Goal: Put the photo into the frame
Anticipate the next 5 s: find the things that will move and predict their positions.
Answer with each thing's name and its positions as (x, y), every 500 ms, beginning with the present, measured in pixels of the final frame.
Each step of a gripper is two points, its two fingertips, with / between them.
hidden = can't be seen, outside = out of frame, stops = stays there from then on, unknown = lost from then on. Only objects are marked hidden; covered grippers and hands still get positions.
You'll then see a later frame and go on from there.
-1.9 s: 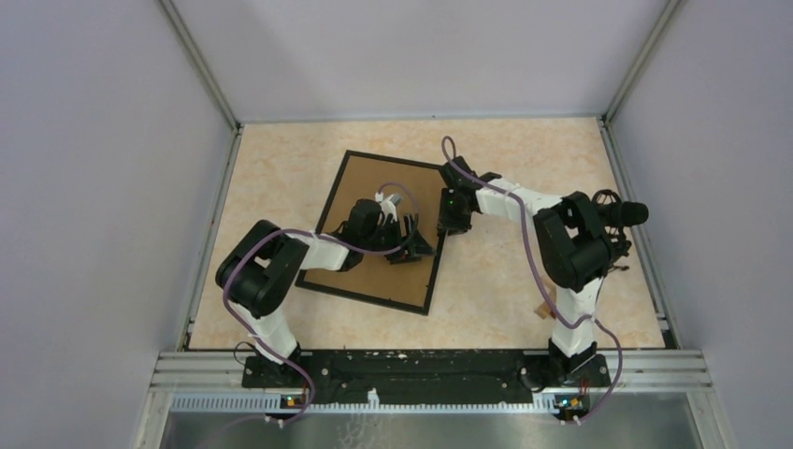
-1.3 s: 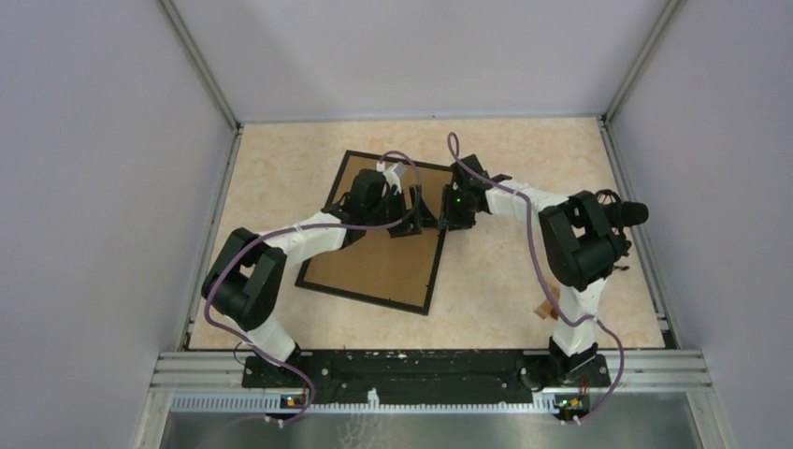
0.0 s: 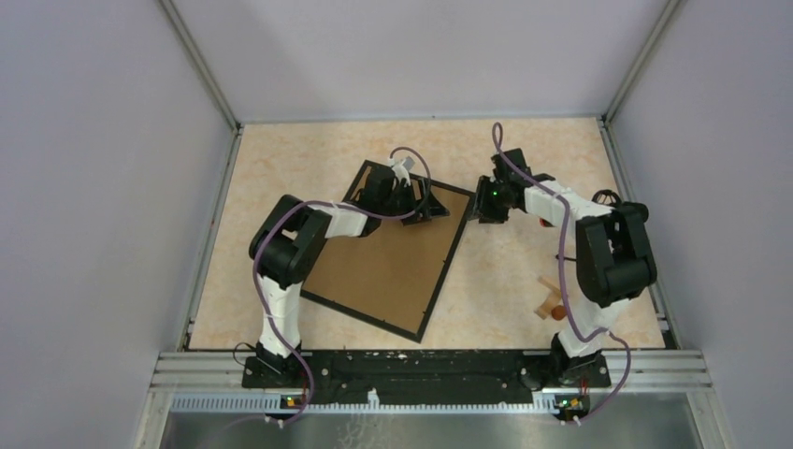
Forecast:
black picture frame with brown backing: (388, 244) (388, 244) (388, 244) (388, 244) (388, 244) (386, 244) (382, 244) (377, 245) (375, 246) (378, 239) (383, 228)
robot's left gripper: (432, 217)/(448, 212) (430, 217)/(446, 212) (430, 217)/(446, 212) (430, 217)/(445, 212) (430, 217)/(445, 212) (430, 217)/(445, 212) (428, 216)/(444, 211) (400, 220)/(423, 217) (358, 302)/(385, 285) (360, 321)/(385, 300) (345, 291)/(368, 273)
robot's right gripper: (468, 217)/(478, 220) (463, 222)/(468, 224) (468, 222)/(472, 223) (467, 218)/(472, 220) (463, 220)/(468, 222) (462, 219)/(466, 221) (458, 216)/(464, 217) (446, 211)/(474, 210) (424, 185)/(452, 179) (416, 190)/(440, 185) (432, 182)/(454, 180)

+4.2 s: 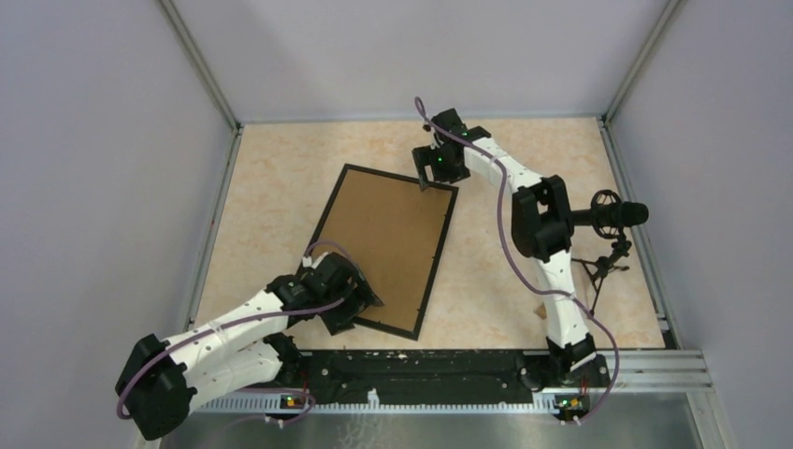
black picture frame with brown backing: (375, 246) (380, 234) (385, 222) (390, 212) (385, 226) (380, 236) stops
robot's left gripper: (354, 324)/(380, 303) (357, 307)/(380, 289) (343, 284)/(365, 266) (331, 265)/(353, 246) (303, 243)/(328, 224) (342, 215)/(370, 204) (422, 251)/(438, 246) stops
robot's right gripper: (421, 189)/(448, 183) (423, 187)/(443, 184) (435, 171)/(459, 170) (441, 177)/(464, 176) (443, 239)/(468, 241) (458, 259)/(487, 260) (467, 255)/(480, 256) (462, 259)/(474, 260) (457, 259)/(469, 260) (466, 261)/(478, 262) (465, 261)/(476, 262)

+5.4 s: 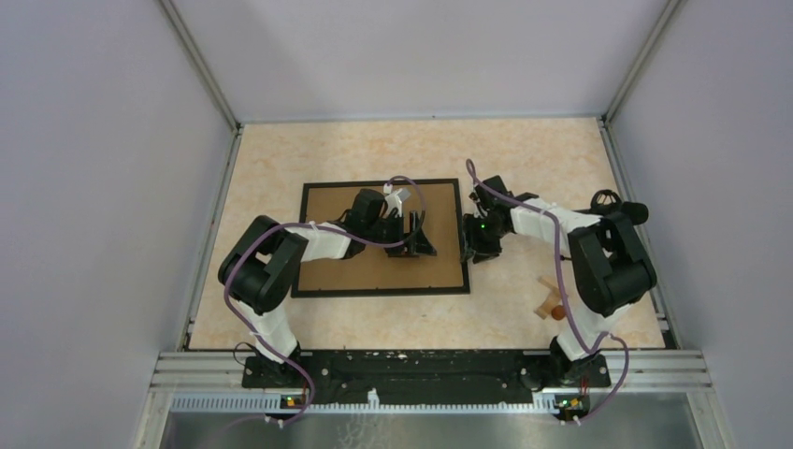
robot's left gripper: (418, 253)/(435, 251) (418, 253)/(435, 251) (421, 237)/(438, 236) (427, 218)/(445, 216) (427, 218)/(443, 216) (427, 218)/(443, 216) (427, 218)/(443, 216) (427, 218)/(443, 216) (427, 218)/(444, 217) (403, 233)/(429, 229) (372, 308)/(402, 296)
robot's right gripper: (461, 261)/(473, 262) (453, 258)/(466, 258) (470, 221)/(485, 222) (461, 211)/(471, 211) (459, 212)/(467, 213) (460, 210)/(469, 211) (457, 210)/(466, 211) (457, 212)/(465, 213) (456, 212)/(471, 208) (450, 213)/(469, 212) (456, 217)/(462, 217)

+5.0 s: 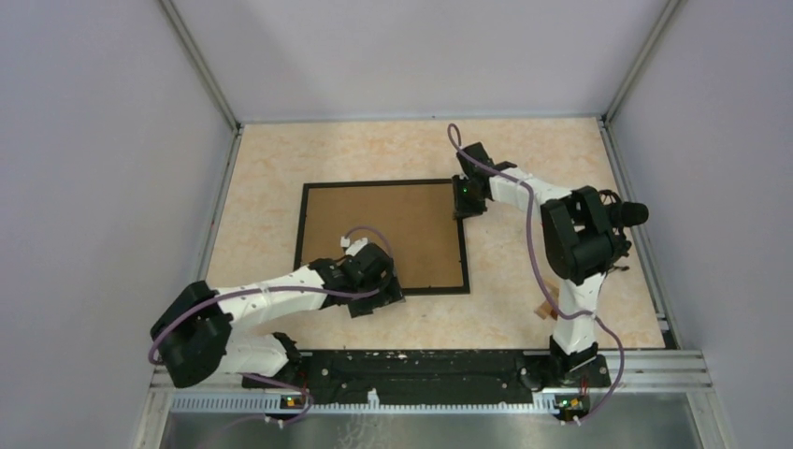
black picture frame with brown backing: (380, 236) (383, 222) (375, 213) (368, 208) (369, 213) (369, 227) (364, 241) stops
robot's left gripper: (373, 309)/(402, 297) (361, 278)/(386, 264) (325, 251)/(351, 234) (354, 229)/(379, 220) (375, 218)/(397, 210) (397, 223)/(417, 216) (392, 244)/(412, 238) stops
robot's right gripper: (456, 217)/(462, 217) (463, 229)/(466, 229) (419, 292)/(432, 288) (436, 193)/(451, 191) (443, 201)/(448, 200) (439, 257)/(443, 257) (435, 252)/(444, 252) (432, 262)/(439, 262) (429, 264)/(435, 264) (426, 259)/(439, 256) (433, 222)/(443, 222)

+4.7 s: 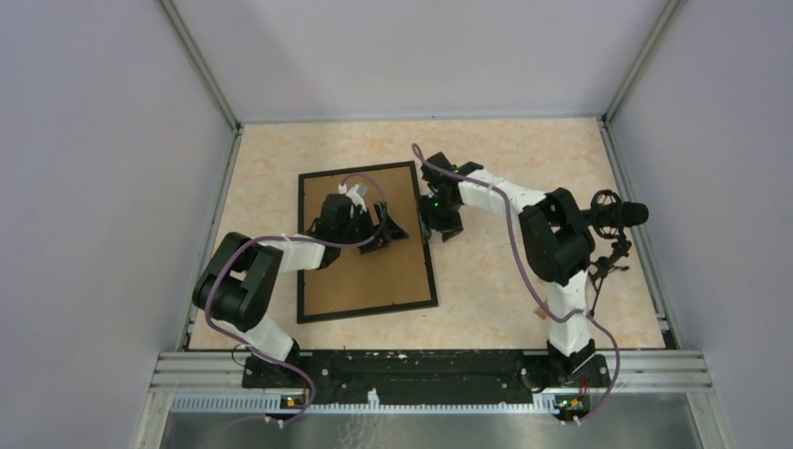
robot's left gripper: (388, 243)/(407, 235) (388, 243)/(407, 235) (388, 243)/(407, 235) (388, 243)/(407, 235) (388, 243)/(407, 235) (388, 243)/(407, 235) (387, 240)/(405, 231) (381, 207)/(398, 195) stops
robot's right gripper: (426, 241)/(442, 239) (427, 222)/(435, 222) (421, 218)/(426, 218) (421, 220)/(426, 220) (420, 221)/(425, 221) (416, 223)/(423, 222) (415, 208)/(429, 207) (412, 170)/(422, 171) (412, 189)/(418, 189) stops

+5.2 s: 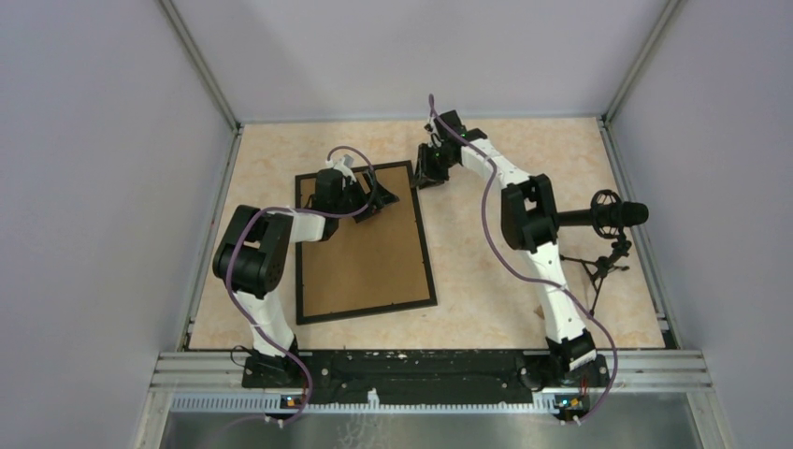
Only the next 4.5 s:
robot's left gripper: (379, 208)/(397, 197) (381, 208)/(398, 197) (381, 208)/(398, 197) (381, 208)/(398, 197) (372, 202)/(393, 193) (353, 221)/(376, 218) (361, 242)/(382, 241) (369, 268)/(390, 268) (401, 286)/(422, 298) (420, 291)/(438, 323)
robot's right gripper: (413, 187)/(419, 188) (411, 185)/(417, 186) (411, 186)/(417, 187) (407, 187)/(414, 186) (402, 203)/(429, 199) (423, 252)/(457, 241) (425, 275)/(445, 272) (423, 288)/(434, 286) (435, 284)/(435, 284) (455, 263)/(455, 263)

